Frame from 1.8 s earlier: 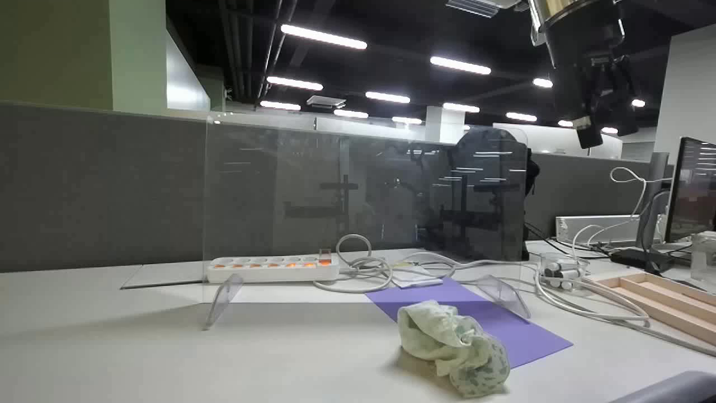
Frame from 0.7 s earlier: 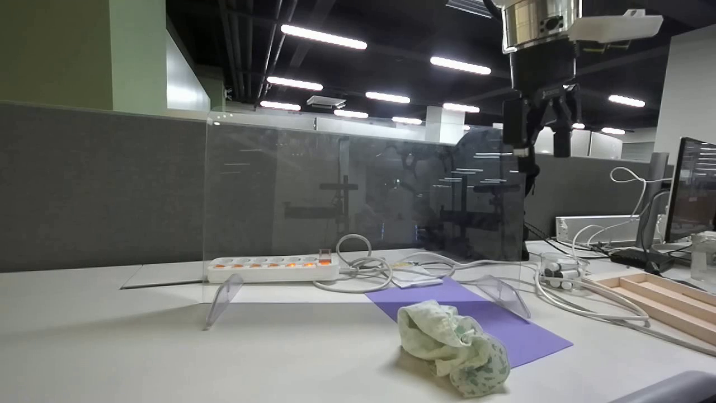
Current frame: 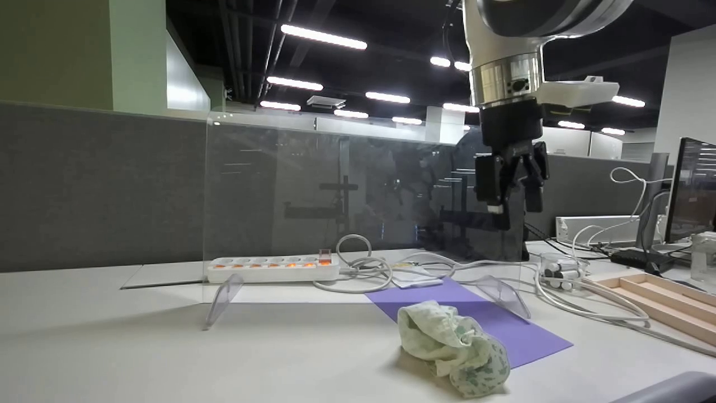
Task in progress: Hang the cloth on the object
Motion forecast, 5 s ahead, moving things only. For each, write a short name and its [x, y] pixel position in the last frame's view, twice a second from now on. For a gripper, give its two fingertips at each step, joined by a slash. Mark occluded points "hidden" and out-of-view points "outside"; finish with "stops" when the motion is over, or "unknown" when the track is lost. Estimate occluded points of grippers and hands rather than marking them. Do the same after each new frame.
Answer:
green patterned cloth: [454, 347] [454, 347] [454, 347] [454, 347] [453, 349] [452, 350] [452, 350] [452, 350] [452, 350] [443, 342] [418, 301]
gripper: [532, 210]/[504, 227] [493, 220]/[467, 236] [471, 272]/[442, 287] [467, 303]/[434, 316] [457, 319]/[442, 324] [452, 322]/[451, 322] [460, 322]/[448, 326] [482, 325]/[459, 337] [480, 332]/[476, 334] [467, 319]/[466, 320] [409, 229]/[408, 229]

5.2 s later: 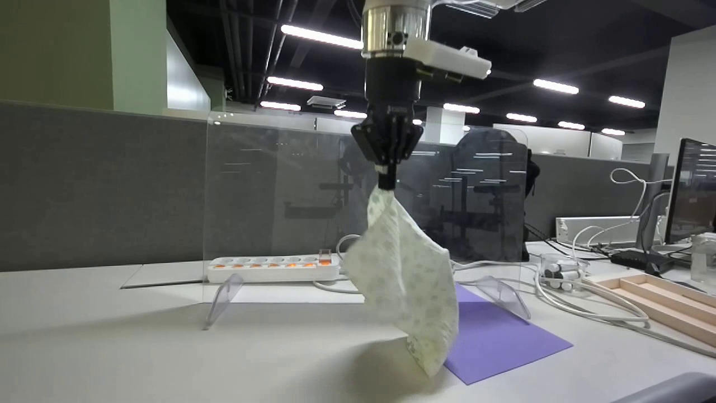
green patterned cloth: [405, 279] [380, 249] [355, 218] [330, 187] [320, 142] [324, 127] [355, 121] [374, 127] [378, 140] [382, 152] [386, 154]
gripper: [385, 186]/[384, 186] [383, 186]/[382, 187] [365, 144]/[365, 144] [337, 85]/[336, 85] [331, 35]/[331, 35] [336, 35]/[336, 35] [377, 39]/[377, 40] [398, 69]/[397, 69] [394, 96]/[393, 96] [400, 104]/[400, 104] [403, 110]/[403, 110]

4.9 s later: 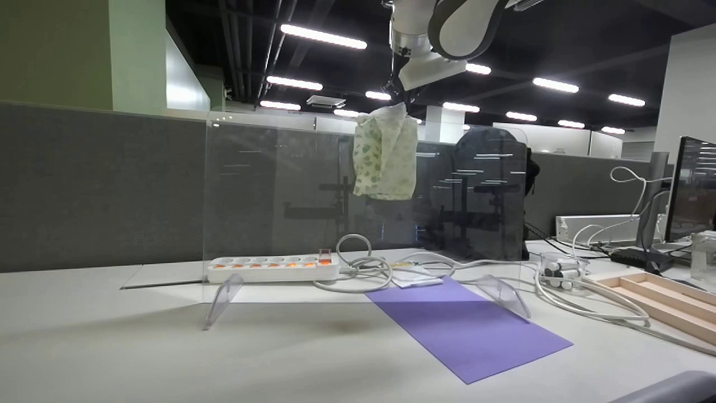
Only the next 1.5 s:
gripper: [404, 109]/[403, 109] [398, 113]/[398, 113] [407, 114]/[391, 117] [407, 95]/[376, 101]

